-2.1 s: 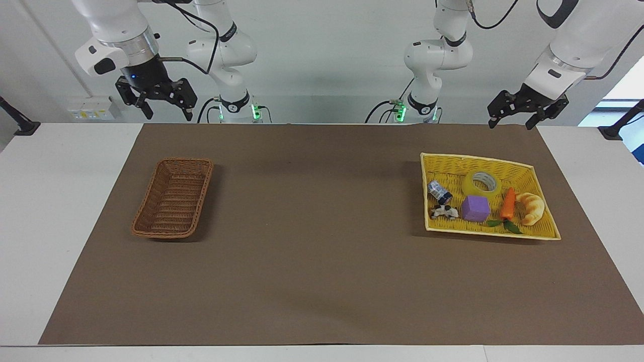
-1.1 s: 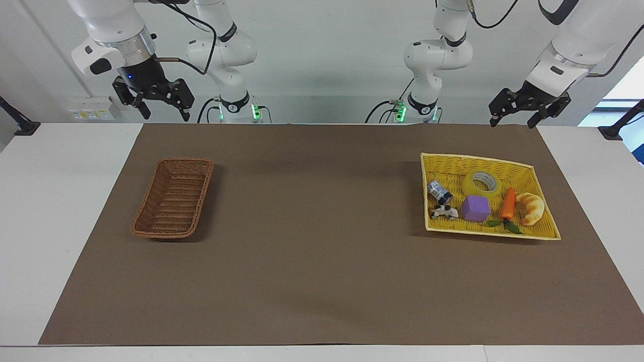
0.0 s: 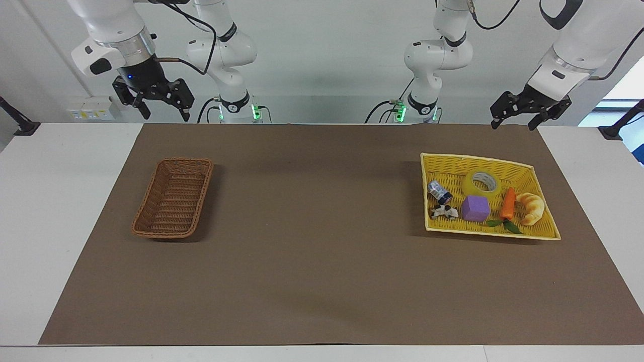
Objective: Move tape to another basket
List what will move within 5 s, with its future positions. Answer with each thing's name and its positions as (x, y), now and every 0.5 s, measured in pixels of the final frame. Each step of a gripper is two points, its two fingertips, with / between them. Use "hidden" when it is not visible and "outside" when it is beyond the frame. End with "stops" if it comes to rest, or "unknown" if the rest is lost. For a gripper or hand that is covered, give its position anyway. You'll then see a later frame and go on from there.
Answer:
yellow tape roll: (482, 185) (482, 185) (482, 185) (482, 185) (482, 185) (485, 183) (491, 180) (477, 178) (447, 177) (382, 171) (319, 163)
robot's left gripper: (495, 126)/(530, 127) (493, 138)/(527, 139) (496, 159)/(527, 161) (494, 174)/(522, 179) (489, 182)/(508, 187) (487, 191)/(494, 192) (497, 186)/(503, 187) (492, 182)/(498, 183) (442, 180)/(448, 180) (370, 177)/(375, 177) (323, 167)/(328, 168)
robot's right gripper: (150, 116)/(186, 118) (150, 116)/(186, 118) (150, 116)/(186, 118) (149, 116)/(186, 118) (149, 116)/(186, 118) (149, 116)/(186, 118) (149, 116)/(186, 118) (148, 115)/(185, 117) (169, 138)/(204, 138) (226, 161)/(257, 159) (262, 174)/(288, 170)

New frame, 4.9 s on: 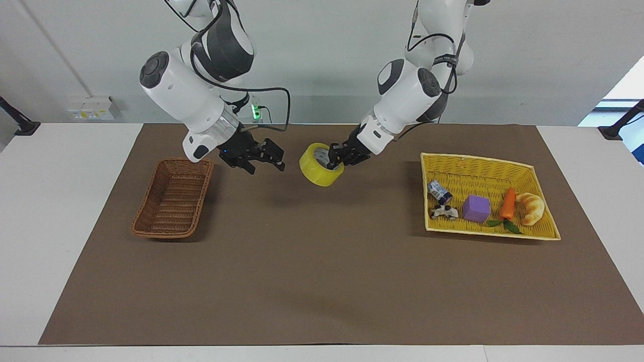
yellow tape roll: (321, 164) (311, 158) (300, 158) (299, 164) (298, 164) (297, 160) (293, 160) (277, 166) (190, 188) (179, 189) (178, 192)
robot's left gripper: (330, 169)/(335, 170) (309, 160)/(314, 161) (306, 164)/(311, 164) (304, 166)/(309, 167) (303, 167)/(309, 167) (300, 166)/(321, 167) (305, 163)/(324, 165) (346, 174)/(362, 172) (396, 189)/(416, 184) (448, 184)/(473, 181) (474, 172)/(505, 170)
robot's right gripper: (254, 171)/(282, 168) (275, 173)/(300, 166) (276, 167)/(299, 155) (280, 164)/(299, 154) (287, 163)/(297, 159) (290, 162)/(290, 162) (286, 164)/(286, 164) (242, 178)/(242, 178) (187, 190)/(187, 190) (173, 190)/(173, 190) (174, 194)/(178, 194)

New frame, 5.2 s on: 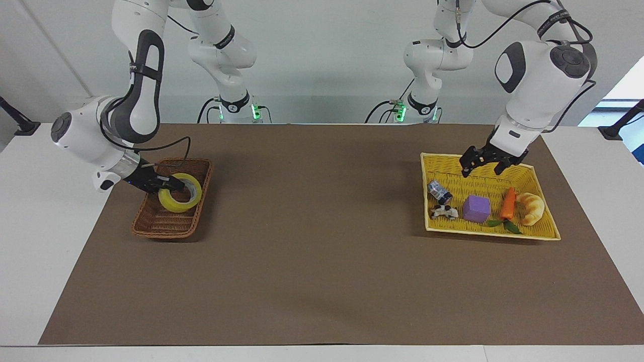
yellow tape roll: (179, 193) (177, 196) (172, 200) stops
robot's left gripper: (486, 165)/(520, 164) (498, 152)/(534, 151) (502, 143)/(536, 143) (503, 140)/(537, 140) (498, 138)/(533, 138) (505, 138)/(540, 138) stops
robot's right gripper: (171, 194)/(181, 193) (159, 194)/(182, 193) (144, 200)/(170, 197) (162, 199)/(192, 196) (177, 184)/(208, 184) (159, 141)/(193, 143) (195, 121)/(228, 127) (160, 118)/(193, 123) (147, 113)/(182, 116) (147, 114)/(183, 117) (144, 103)/(181, 106)

